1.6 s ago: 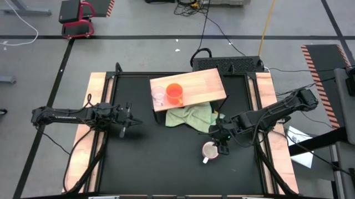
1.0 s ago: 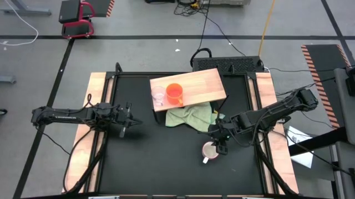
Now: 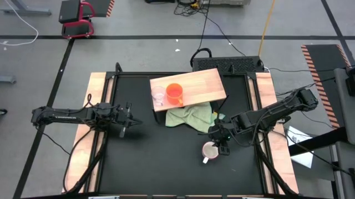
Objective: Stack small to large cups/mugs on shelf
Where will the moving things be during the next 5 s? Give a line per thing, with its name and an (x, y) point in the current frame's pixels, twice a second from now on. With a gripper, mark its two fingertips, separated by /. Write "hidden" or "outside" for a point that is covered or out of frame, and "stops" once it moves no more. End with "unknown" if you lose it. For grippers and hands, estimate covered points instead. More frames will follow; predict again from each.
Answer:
white patterned mug: (210, 151) (211, 151) (212, 151) (212, 152) (213, 152) (214, 153) (213, 151) (212, 148) (213, 144) (213, 138) (214, 132)
right gripper: (212, 146)/(214, 142) (212, 145)/(212, 142) (211, 145)/(211, 142) (211, 145)/(211, 143) (212, 145)/(213, 143) (212, 145)/(213, 143) (212, 143)/(212, 141) (211, 141)/(212, 138) (211, 136)/(212, 134) (212, 129)/(212, 127) (212, 123)/(213, 121)

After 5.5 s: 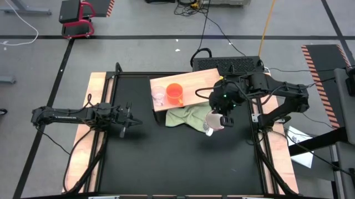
white patterned mug: (214, 123) (214, 123) (211, 107) (209, 91) (205, 79) (205, 80) (204, 81) (202, 83) (201, 84) stops
right gripper: (212, 114)/(212, 112) (212, 114)/(213, 112) (211, 99)/(212, 97) (210, 84)/(211, 82) (207, 73)/(209, 71) (207, 73)/(209, 71) (206, 74)/(207, 73) (204, 76)/(206, 74) (202, 77)/(204, 75) (200, 79)/(201, 77) (198, 80)/(199, 78)

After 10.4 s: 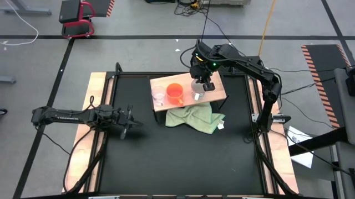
right gripper: (196, 83)/(195, 80) (196, 83)/(195, 79) (196, 83)/(195, 79) (198, 85)/(197, 80) (198, 85)/(197, 80) (197, 85)/(196, 80) (199, 85)/(197, 81) (208, 89)/(208, 86) (219, 97)/(219, 95) (228, 106)/(227, 104) (229, 111)/(228, 110)

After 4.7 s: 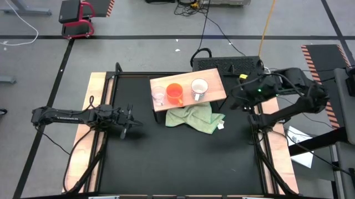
right gripper: (231, 109)/(230, 108) (228, 113)/(227, 111) (224, 116)/(224, 114) (221, 119)/(221, 118) (222, 121)/(222, 119) (223, 123)/(223, 122) stops

